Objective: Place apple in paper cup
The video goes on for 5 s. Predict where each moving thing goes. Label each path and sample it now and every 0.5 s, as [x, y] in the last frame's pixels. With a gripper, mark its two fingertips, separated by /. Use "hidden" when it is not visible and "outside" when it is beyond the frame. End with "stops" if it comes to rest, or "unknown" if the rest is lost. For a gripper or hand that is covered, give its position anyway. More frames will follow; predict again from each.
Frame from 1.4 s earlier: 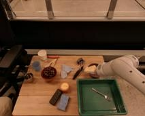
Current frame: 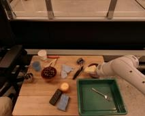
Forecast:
robot's right gripper: [100, 78]/[86, 72] [100, 78]/[86, 72] [98, 75]/[83, 71] [87, 75]/[73, 73] [80, 77]/[67, 78] [79, 77]/[65, 79] [72, 77]/[59, 80] [73, 80]/[59, 82] [73, 83]/[59, 84] [70, 88]/[61, 89] [67, 87]/[65, 87]

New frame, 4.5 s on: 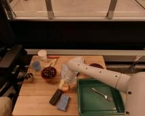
yellow-orange apple: [65, 87] [66, 86] [68, 74] [66, 62] [64, 59] [59, 55] [55, 52] [51, 49] [50, 48] [47, 46] [42, 46]
robot's right gripper: [70, 88]/[61, 89] [67, 87]/[65, 87] [69, 76]/[68, 76] [67, 63]/[66, 63] [66, 62]/[66, 62] [60, 57]/[59, 57] [52, 52]/[51, 52] [52, 52]/[51, 52] [51, 49]/[51, 50] [50, 48]/[46, 49] [47, 47]/[37, 49]

